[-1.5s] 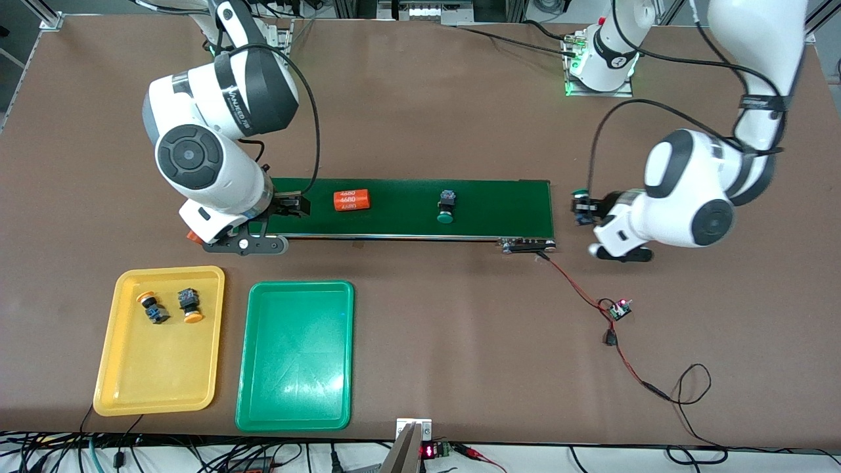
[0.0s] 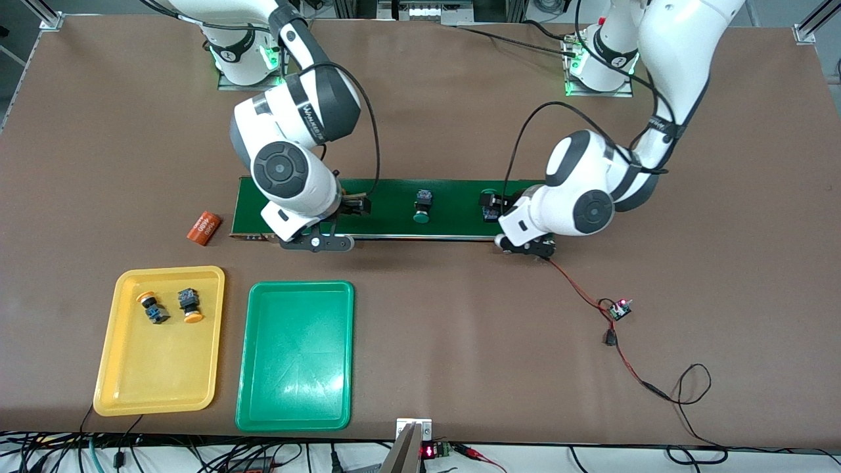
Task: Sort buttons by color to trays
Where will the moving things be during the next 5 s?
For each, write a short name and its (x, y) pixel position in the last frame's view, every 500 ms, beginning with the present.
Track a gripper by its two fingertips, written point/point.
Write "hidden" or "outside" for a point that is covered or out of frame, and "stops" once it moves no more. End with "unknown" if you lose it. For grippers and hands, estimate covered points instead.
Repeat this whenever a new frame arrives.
green push button: (423, 206) hidden hidden hidden hidden hidden (312, 274) (306, 293) (301, 311) (298, 322) (298, 325)
green push button: (490, 205) (482, 205) (474, 205) (467, 205) (459, 205) (450, 205) (443, 205) (434, 205) (426, 205) (417, 205) (409, 205)
orange cylinder: hidden hidden hidden (304, 200) (296, 200) (289, 198) (281, 198) (272, 198) (263, 197) (256, 198) hidden
robot's left gripper: (485, 201)/(517, 208) (596, 221)/(635, 225) (671, 182)/(722, 188) (685, 173)/(738, 178) (678, 170)/(731, 176) (676, 169)/(730, 176) (671, 168)/(725, 175) (669, 167)/(723, 174) (665, 165)/(719, 173) (662, 160)/(714, 168) (658, 159)/(710, 168)
robot's right gripper: (315, 210)/(356, 211) (350, 208)/(389, 211) (375, 211)/(411, 215) (382, 204)/(416, 207) (393, 207)/(408, 209) (376, 223)/(392, 226) (301, 283)/(317, 287) (287, 308)/(304, 312) (287, 323)/(303, 326) (287, 324)/(303, 327) (271, 309)/(308, 317)

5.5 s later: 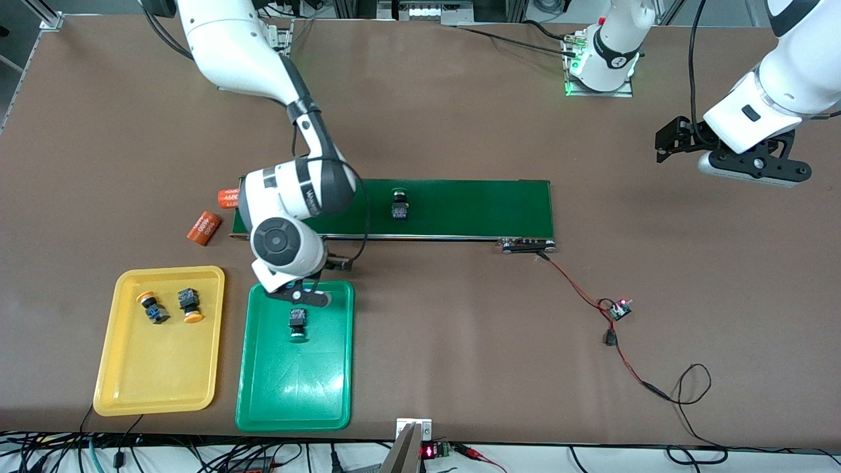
green push button: (399, 205) (391, 205) (383, 205) hidden hidden hidden (320, 260) (313, 299) (318, 313) (321, 321) (321, 323)
orange cylinder: (236, 198) (218, 210) (217, 225) (222, 232) (228, 235) (231, 236) (230, 236) hidden (230, 236) stops
orange cylinder: (204, 227) (199, 232) (189, 232) (183, 230) (177, 228) stops
robot's right gripper: (300, 259)/(337, 266) (319, 232)/(357, 236) (342, 215)/(379, 218) (352, 214)/(387, 217) (362, 208)/(377, 209) (355, 218)/(371, 220) (306, 266)/(322, 270) (299, 305)/(315, 308) (302, 323)/(318, 325) (306, 329)/(322, 331) (305, 329)/(325, 329)

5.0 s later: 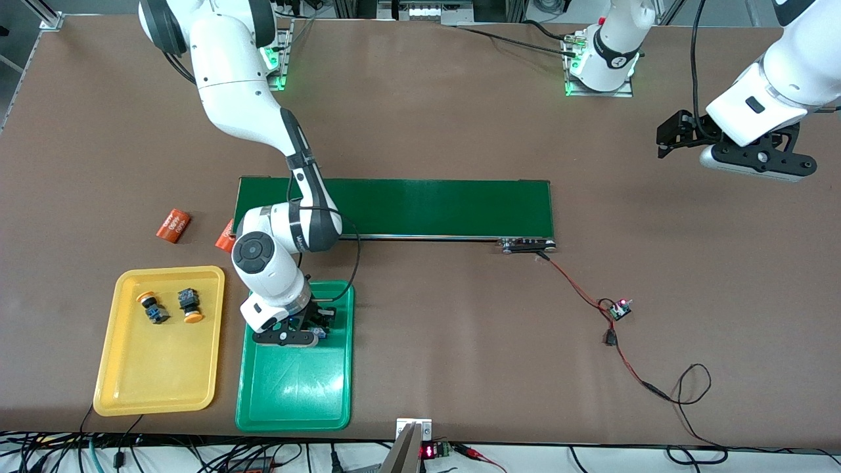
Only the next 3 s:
robot's right gripper: (305, 329)/(325, 329) (278, 312)/(316, 314) (226, 286)/(267, 292) (151, 265)/(199, 270) (53, 224)/(106, 227) (21, 198)/(77, 199) (40, 154)/(94, 155)

